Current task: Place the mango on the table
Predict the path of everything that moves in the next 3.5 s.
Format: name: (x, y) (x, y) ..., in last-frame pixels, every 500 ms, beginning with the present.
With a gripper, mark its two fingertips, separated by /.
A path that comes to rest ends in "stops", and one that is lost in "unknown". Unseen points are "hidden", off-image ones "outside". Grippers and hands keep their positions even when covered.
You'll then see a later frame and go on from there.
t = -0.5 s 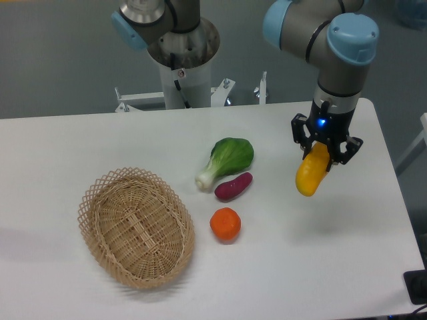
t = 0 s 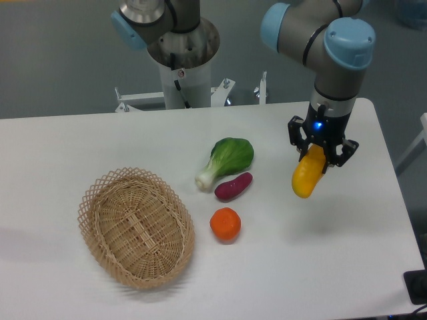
yellow mango: (309, 171) (305, 196) (301, 221) (294, 232) (286, 231) stops
gripper: (322, 170)/(305, 162) (317, 181)/(300, 173) (315, 224)/(298, 216) (307, 229)/(291, 222) (298, 226)/(280, 217) (307, 229)/(275, 213) (323, 229)/(287, 213) (337, 209)/(300, 191)

